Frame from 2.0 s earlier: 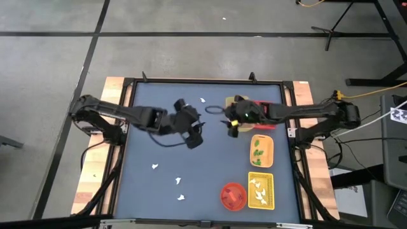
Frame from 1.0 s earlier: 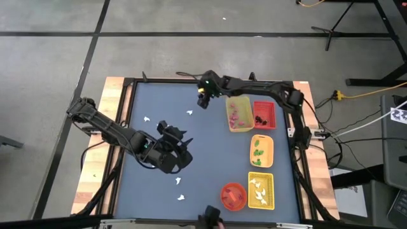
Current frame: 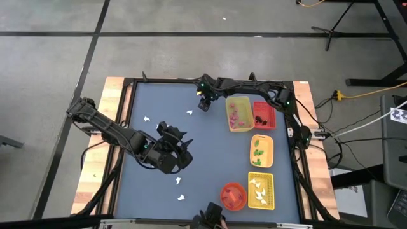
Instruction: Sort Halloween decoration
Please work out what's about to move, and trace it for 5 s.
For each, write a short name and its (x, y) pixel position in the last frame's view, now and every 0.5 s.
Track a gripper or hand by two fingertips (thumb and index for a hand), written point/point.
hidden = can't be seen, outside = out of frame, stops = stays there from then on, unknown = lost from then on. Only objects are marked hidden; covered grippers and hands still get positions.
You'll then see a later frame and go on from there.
human hand on the right: (223, 227)/(221, 220) (222, 226)/(220, 218) (221, 225)/(219, 215) (221, 223)/(218, 214) (220, 221)/(216, 212) (223, 221)/(219, 212) (222, 221)/(219, 211) (221, 221)/(218, 211) (220, 222)/(215, 213) (214, 221)/(208, 213) (215, 221)/(208, 213)
robot's right gripper: (202, 101)/(206, 95) (203, 101)/(205, 96) (205, 102)/(206, 97) (205, 102)/(205, 97) (205, 101)/(204, 97) (208, 100)/(207, 96) (209, 99)/(208, 95) (211, 97)/(209, 93) (211, 96)/(209, 92) (201, 97)/(199, 93) (204, 101)/(201, 98)

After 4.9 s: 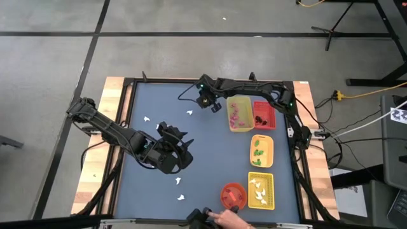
human hand on the right: (215, 221)/(208, 213) (216, 220)/(210, 212) (218, 219)/(211, 212) (222, 220)/(215, 212) (239, 214)/(230, 204) (253, 213)/(244, 202) (254, 215)/(245, 205) (254, 217)/(245, 208) stops
robot's left gripper: (189, 134)/(194, 140) (190, 134)/(195, 140) (191, 134)/(196, 141) (192, 126)/(198, 131) (190, 107)/(195, 111) (192, 89)/(197, 91) (200, 89)/(205, 90) (205, 96)/(210, 96) (205, 103)/(210, 103) (205, 104)/(209, 105) (205, 99)/(210, 99)
robot's right gripper: (203, 100)/(201, 97) (204, 103)/(201, 100) (206, 102)/(204, 98) (208, 99)/(206, 96) (215, 81)/(214, 76) (224, 71)/(223, 66) (223, 75)/(223, 70) (225, 78)/(224, 73) stops

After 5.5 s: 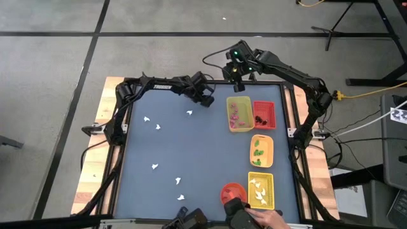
human hand on the right: (255, 218)/(245, 209) (254, 218)/(244, 208) (254, 218)/(244, 209) (254, 221)/(245, 211) (247, 224)/(237, 214) (229, 228)/(222, 221) (222, 226)/(215, 218) (221, 222)/(215, 214) (220, 221)/(214, 213) (218, 221)/(210, 215) (215, 223)/(207, 217)
robot's left gripper: (205, 102)/(209, 104) (207, 102)/(210, 105) (208, 103)/(210, 106) (205, 96)/(207, 100) (196, 96)/(197, 101) (191, 119)/(192, 124) (191, 129)/(193, 135) (193, 132)/(195, 138) (194, 133)/(196, 138) (193, 130)/(196, 135) (193, 129)/(196, 135)
robot's right gripper: (225, 79)/(224, 74) (224, 77)/(223, 72) (224, 77)/(223, 72) (222, 82)/(221, 77) (221, 83)/(220, 78) (212, 105)/(209, 97) (208, 107)/(206, 100) (209, 106)/(206, 99) (212, 107)/(208, 101) stops

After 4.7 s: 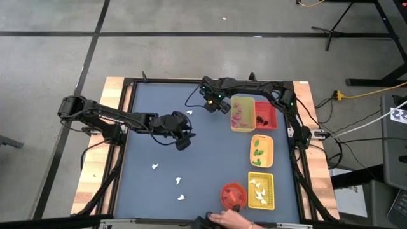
human hand on the right: (216, 222)/(208, 216) (215, 223)/(207, 218) (216, 225)/(209, 219) (217, 224)/(210, 217) (214, 221)/(206, 214) (212, 221)/(207, 213) (213, 219)/(214, 210) (214, 216)/(215, 208) (215, 217)/(216, 209) (217, 218)/(218, 211) (221, 220)/(222, 213)
robot's right gripper: (213, 107)/(208, 102) (212, 107)/(206, 103) (215, 108)/(209, 104) (215, 108)/(209, 104) (215, 98)/(209, 93) (206, 104)/(200, 100) (206, 103)/(201, 99) (207, 102)/(201, 98) (207, 101)/(202, 96) (210, 105)/(205, 100) (215, 107)/(210, 102)

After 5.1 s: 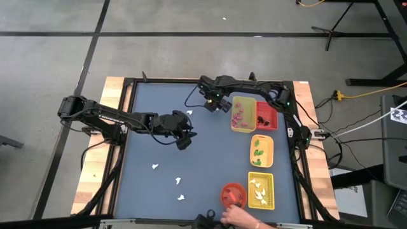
human hand on the right: (221, 220)/(223, 213) (221, 226)/(228, 221) outside outside outside (234, 228)/(228, 223) (234, 228)/(228, 223) (235, 228)/(229, 224) (237, 228)/(231, 227) outside outside
robot's left gripper: (195, 129)/(197, 134) (195, 129)/(197, 134) (195, 133)/(197, 138) stops
robot's right gripper: (215, 106)/(210, 101) (212, 106)/(207, 101) (206, 115)/(201, 108) (214, 109)/(210, 102) (214, 109)/(212, 102) (216, 112)/(214, 105) (217, 114)/(215, 107) (217, 113)/(216, 108) (217, 111)/(216, 110) (218, 113)/(217, 111) (233, 145)/(232, 143)

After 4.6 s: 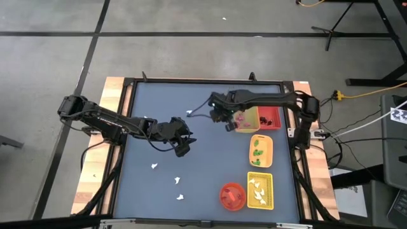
robot's left gripper: (194, 134)/(196, 140) (194, 134)/(196, 140) (194, 134)/(196, 140) (195, 135)/(196, 141) (192, 142)/(193, 149) (186, 167)/(184, 174) (183, 176)/(181, 183) (182, 176)/(181, 183) (181, 176)/(181, 183) stops
robot's right gripper: (220, 117)/(219, 115) (237, 153)/(237, 151) (252, 180)/(251, 177) (262, 190)/(261, 188) (264, 191)/(261, 185) (264, 193)/(260, 183) (261, 197)/(256, 186) stops

